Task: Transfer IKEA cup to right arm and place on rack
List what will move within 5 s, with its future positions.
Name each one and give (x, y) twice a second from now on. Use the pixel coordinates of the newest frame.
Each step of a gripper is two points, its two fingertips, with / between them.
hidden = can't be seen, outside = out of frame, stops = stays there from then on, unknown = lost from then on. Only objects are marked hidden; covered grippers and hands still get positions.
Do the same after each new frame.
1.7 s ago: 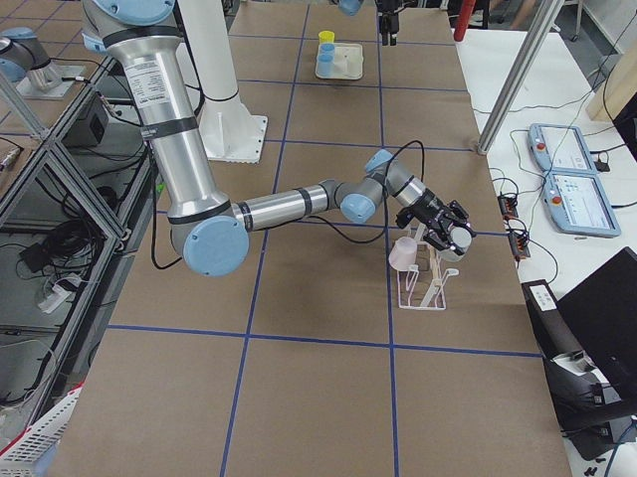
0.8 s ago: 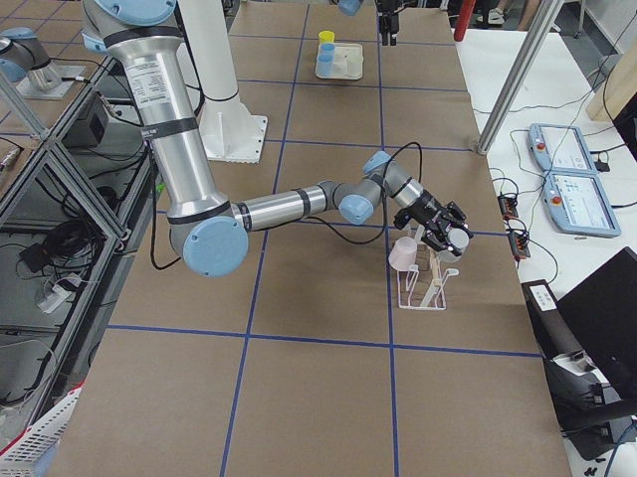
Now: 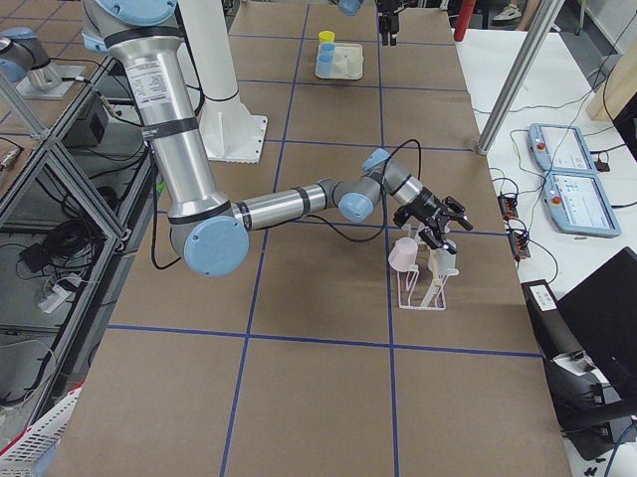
cream white cup: (353, 62) (353, 62) (353, 62) (353, 62) (353, 62) (353, 62) (354, 61) (354, 60) (363, 53) (378, 44) (392, 40)
robot's left gripper: (386, 45)/(394, 45) (387, 43)/(393, 43) (385, 34)/(387, 36) (373, 26)/(372, 32) (359, 31)/(357, 40) (353, 44)/(352, 53) (354, 53)/(354, 57) (353, 56)/(353, 56) (361, 43)/(361, 43) (379, 33)/(379, 33) (389, 31)/(389, 31)
robot's right gripper: (456, 252)/(470, 231) (454, 233)/(470, 208) (437, 219)/(461, 197) (414, 192)/(440, 187) (386, 168)/(406, 179) (373, 149)/(392, 162) (374, 149)/(393, 162) (374, 148)/(393, 161) (380, 142)/(399, 152) (383, 126)/(403, 133) (382, 111)/(402, 119)

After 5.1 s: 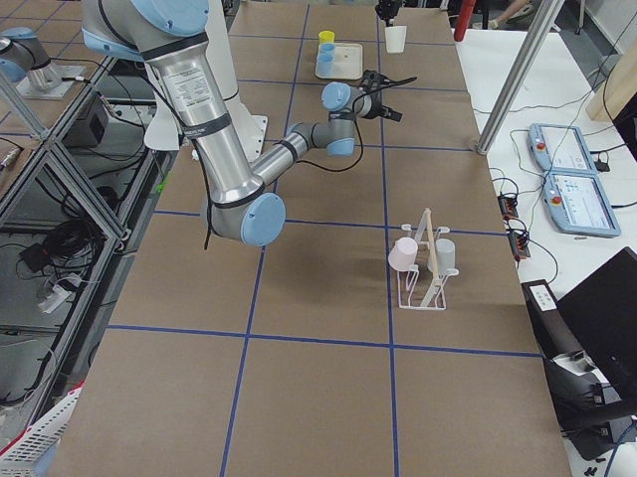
cream white cup: (395, 39) (388, 48) (381, 56) (376, 61) stops
robot's left gripper: (391, 31)/(391, 31) (384, 43)/(385, 43) (375, 52)/(376, 52) (372, 55)/(372, 55) stops
robot's right gripper: (379, 109)/(400, 116) (368, 96)/(389, 102) (361, 81)/(383, 84) (359, 76)/(381, 78) (361, 75)/(382, 77) (361, 79)/(382, 80) (362, 76)/(383, 76) stops

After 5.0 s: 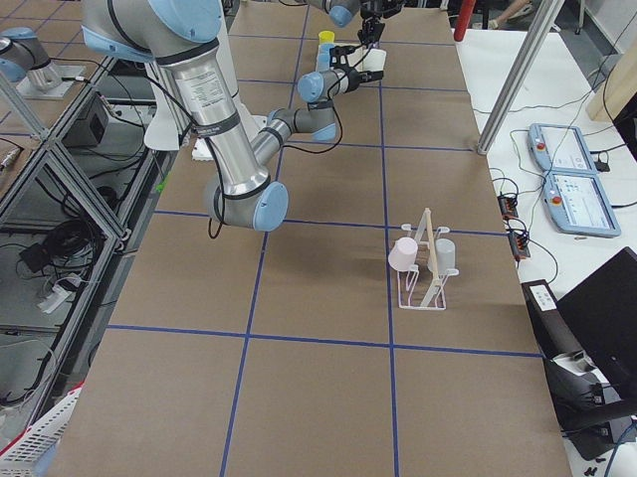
cream white cup: (374, 62) (375, 63) (375, 65) (380, 74) (390, 91) (399, 113) (405, 146) (412, 180) (411, 193) (409, 202) (407, 211)
robot's left gripper: (371, 56)/(371, 56) (371, 56)/(371, 56) (367, 56)/(374, 53) (368, 53)/(380, 47) (371, 56)/(381, 52) (373, 58)/(381, 57) stops
robot's right gripper: (363, 75)/(382, 73) (367, 76)/(383, 74) (370, 77)/(383, 75) (371, 83)/(385, 83) (381, 103)/(395, 101) (393, 125)/(408, 118) (408, 162)/(424, 147) (414, 187)/(426, 170) (413, 207)/(423, 191) (412, 214)/(422, 199) (410, 215)/(420, 201)

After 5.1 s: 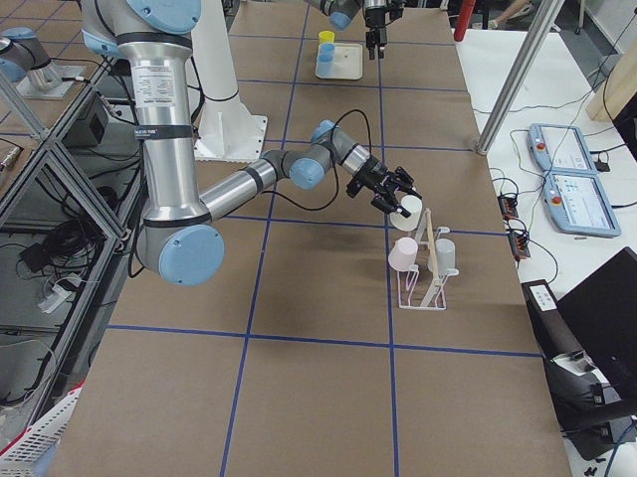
cream white cup: (406, 213) (406, 215) (406, 217) (406, 219) (400, 232) stops
robot's left gripper: (373, 60)/(381, 58) (373, 60)/(381, 58) (373, 60)/(382, 58) (373, 60)/(381, 58) (373, 60)/(382, 58) (373, 59)/(381, 58) (375, 54)/(381, 53) (371, 48)/(374, 50) (359, 43)/(358, 48) (345, 25)/(342, 32) (334, 17)/(331, 25)
robot's right gripper: (410, 216)/(419, 201) (410, 218)/(419, 204) (409, 220)/(419, 206) (410, 222)/(419, 208) (406, 223)/(419, 203) (407, 216)/(421, 195) (394, 211)/(415, 189) (379, 189)/(401, 184) (374, 161)/(391, 171) (368, 150)/(383, 163) (363, 145)/(377, 159)

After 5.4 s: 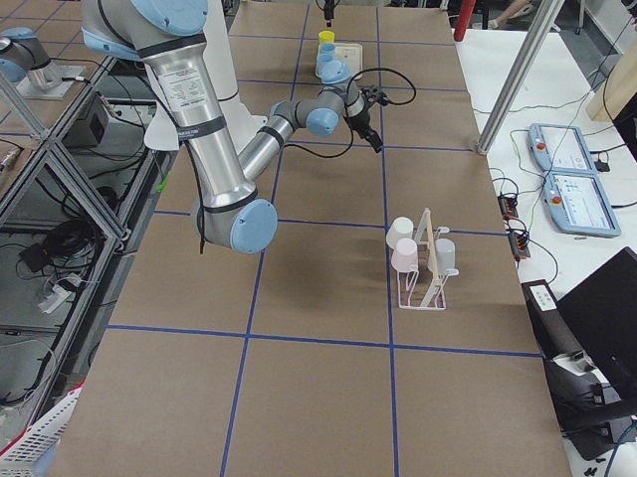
yellow cup: (326, 41) (326, 41) (326, 41) (326, 41) (326, 41) (327, 41) (330, 40) (355, 31) (372, 31) (377, 37) (381, 44)
robot's left gripper: (332, 19)/(329, 27) (331, 21)/(329, 28) (333, 25)/(331, 30) (332, 30)/(331, 33) (330, 32)/(329, 35) (330, 33)/(329, 34) (332, 32)/(332, 32) (357, 20)/(357, 20) (382, 14)/(382, 14) (394, 12)/(394, 12) (382, 33)/(382, 33)
robot's right gripper: (364, 138)/(378, 151) (364, 136)/(378, 149) (364, 136)/(378, 149) (363, 137)/(377, 150) (362, 137)/(376, 150) (362, 136)/(376, 149) (363, 130)/(378, 142) (374, 118)/(389, 129) (389, 113)/(404, 125) (387, 101)/(406, 108) (371, 85)/(391, 89)

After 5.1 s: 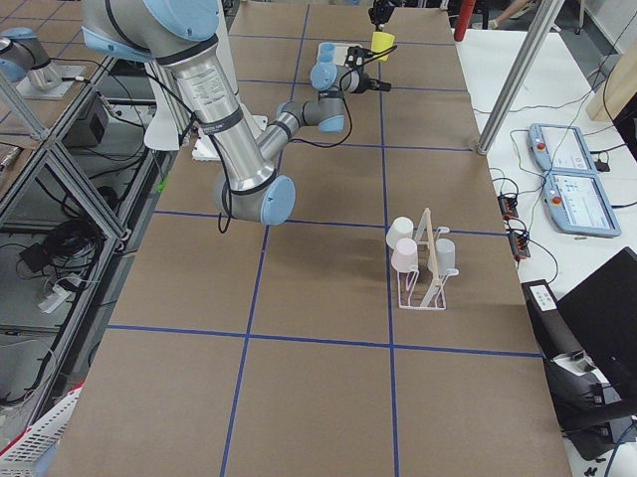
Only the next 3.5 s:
yellow cup: (382, 46) (376, 51) (372, 54) (369, 55) (367, 57) (367, 57) (366, 58) (367, 62)
robot's left gripper: (379, 37)/(379, 37) (372, 42)/(373, 42) (369, 45)/(370, 45) (367, 48)/(367, 48) stops
robot's right gripper: (369, 83)/(389, 87) (363, 76)/(384, 80) (359, 74)/(380, 77) (358, 69)/(379, 72) (359, 68)/(378, 71) (360, 68)/(377, 70) (360, 68)/(376, 70) (361, 75)/(375, 77)

